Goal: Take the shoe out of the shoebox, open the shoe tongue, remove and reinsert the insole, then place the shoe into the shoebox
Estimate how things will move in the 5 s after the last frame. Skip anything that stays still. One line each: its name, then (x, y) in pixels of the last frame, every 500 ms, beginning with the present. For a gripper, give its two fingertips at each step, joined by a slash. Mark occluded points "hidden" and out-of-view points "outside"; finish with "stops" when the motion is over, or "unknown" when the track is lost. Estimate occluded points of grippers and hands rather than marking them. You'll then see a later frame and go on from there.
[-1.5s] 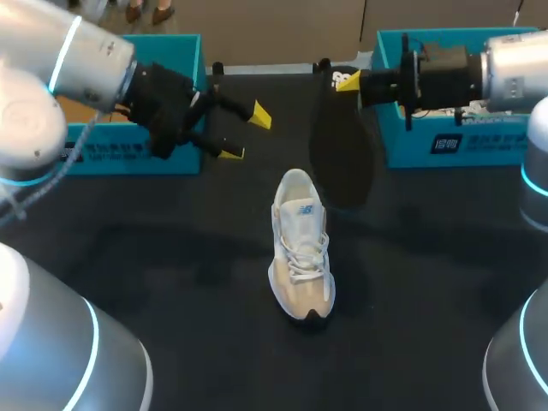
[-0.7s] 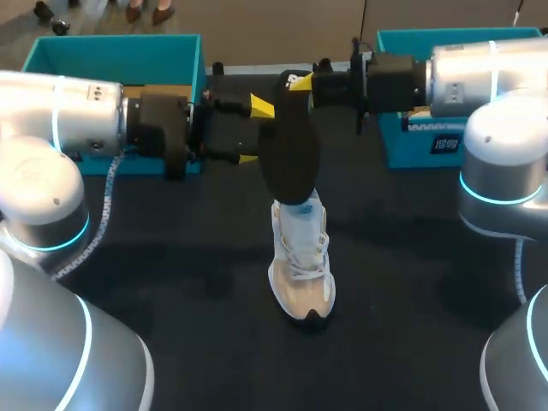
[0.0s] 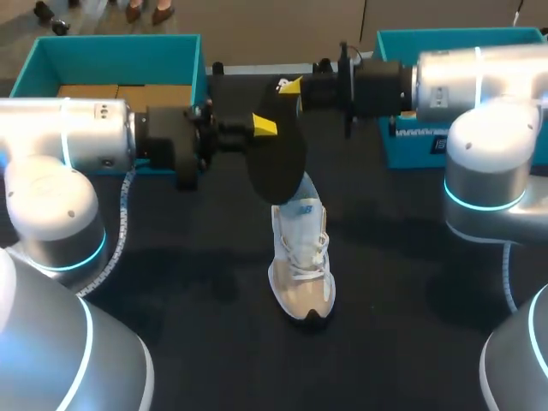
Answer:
black and blue insole: (277, 143) (271, 140) (265, 138) (264, 137) (264, 134) (262, 132) (260, 130) (258, 129) (260, 125) (261, 129) (267, 139)
robot's left gripper: (276, 129)/(274, 140) (274, 130)/(273, 133) (263, 129)/(262, 132) (262, 129)/(262, 132) (262, 128)/(262, 131) (258, 116)/(258, 119) (255, 134)/(255, 138) (255, 130)/(255, 133) (259, 131)/(258, 133) (257, 128)/(256, 129) (263, 127)/(262, 126)
robot's right gripper: (280, 93)/(280, 94) (290, 90)/(292, 115) (333, 106)/(336, 147) (385, 103)/(381, 142) (391, 102)/(386, 141) stops

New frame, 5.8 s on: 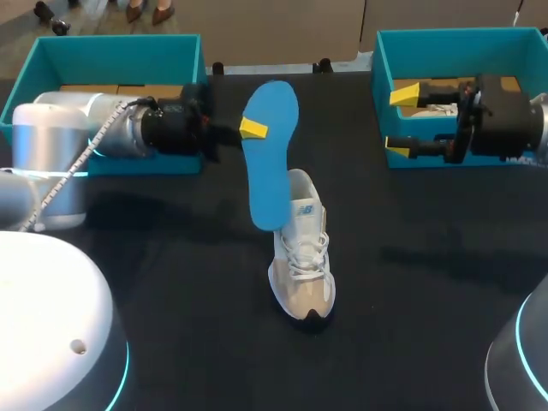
black and blue insole: (270, 152) (280, 152) (286, 148) stops
robot's left gripper: (266, 134)/(265, 132) (276, 135)/(276, 132) (280, 130)/(280, 127) stops
robot's right gripper: (390, 102)/(387, 141) (367, 95)/(377, 134) (336, 90)/(363, 126) (305, 92)/(346, 119) (293, 93)/(343, 110) (281, 99)/(337, 105) (266, 105)/(324, 103) (263, 106)/(321, 102) (290, 105)/(347, 105) (316, 107)/(371, 111) (337, 112)/(387, 124)

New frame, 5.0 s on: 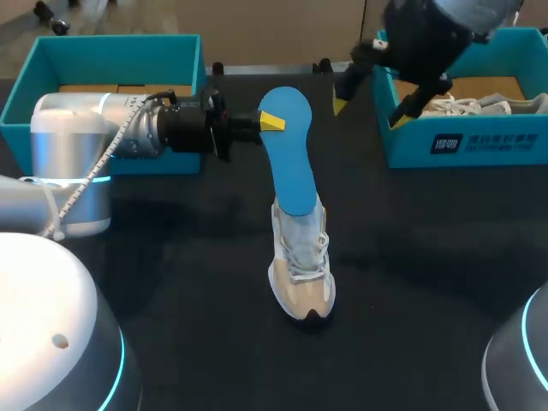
black and blue insole: (290, 148) (290, 148) (290, 148) (290, 149) (290, 150) (276, 129) (269, 100) (269, 85) (266, 89) (267, 98) (275, 108)
robot's left gripper: (284, 128)/(284, 126) (284, 128)/(284, 126) (284, 128)/(284, 126) (284, 128)/(284, 126) (284, 128)/(284, 126) (274, 117)/(274, 115) (266, 100)/(266, 100) (268, 92)/(268, 94) (267, 97)/(267, 100) (264, 98)/(264, 102) (273, 106)/(273, 109)
robot's right gripper: (337, 112)/(387, 124) (349, 117)/(389, 137) (359, 124)/(387, 152) (364, 130)/(381, 160) stops

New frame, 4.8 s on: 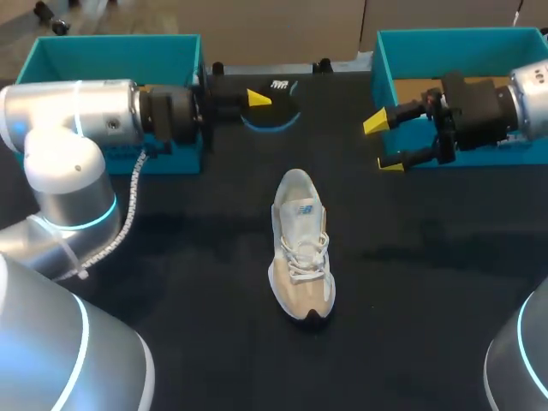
black and blue insole: (271, 105) (279, 110) (283, 106) (288, 111) (293, 114) (301, 113) (308, 111) (313, 112) (319, 105) (315, 106) (312, 103)
robot's left gripper: (270, 103)/(270, 107) (275, 109)/(275, 111) (280, 113)/(280, 115) (285, 114)/(285, 115) (290, 118)/(290, 120) (302, 113)/(302, 115) (305, 114)/(305, 116) (290, 102)/(291, 122) (267, 97)/(269, 141) (262, 95)/(261, 144) (266, 103)/(261, 153)
robot's right gripper: (365, 132)/(378, 163) (357, 132)/(369, 164) (337, 129)/(349, 159) (321, 130)/(333, 156) (311, 124)/(321, 146) (302, 130)/(308, 141) (302, 135)/(303, 137) (306, 136)/(307, 137) (313, 133)/(313, 134) (309, 132)/(309, 133) (306, 129)/(306, 129)

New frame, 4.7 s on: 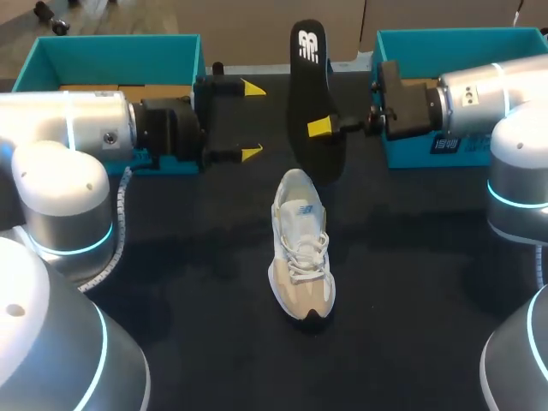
black and blue insole: (314, 105) (311, 101) (308, 97) (306, 95) (300, 96) (297, 98) (299, 103) (298, 111) (298, 119) (297, 126) (295, 134)
robot's left gripper: (263, 95)/(260, 144) (263, 105)/(256, 157) (258, 121)/(247, 170) (259, 120)/(248, 169) (251, 134)/(241, 180) (245, 159)/(239, 200) (251, 169)/(247, 208) (265, 184)/(262, 222) (270, 187)/(267, 224) stops
robot's right gripper: (309, 132)/(309, 133) (304, 127)/(304, 127) (302, 132)/(302, 131) (302, 131)/(302, 131) (296, 132)/(296, 131) (290, 132)/(290, 131) (298, 139)/(298, 139) (304, 147)/(304, 147) (295, 155)/(295, 154) (291, 156)/(291, 155) (287, 165)/(287, 164)

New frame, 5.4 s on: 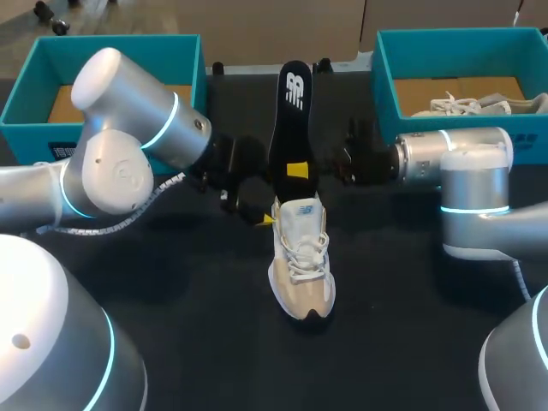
black and blue insole: (294, 141) (295, 151) (294, 160) (294, 169) (295, 177) (295, 179) (295, 180) (295, 180) (295, 180) (296, 187) (297, 198)
robot's right gripper: (287, 170)/(287, 169) (289, 179)/(289, 178) (290, 188)/(290, 188) (290, 198)/(290, 198) (291, 210)/(291, 209) (292, 213)/(291, 211) (290, 210)/(289, 205) (287, 198)/(287, 191) (291, 187)/(290, 182) (293, 199)/(293, 198) (292, 212)/(292, 210)

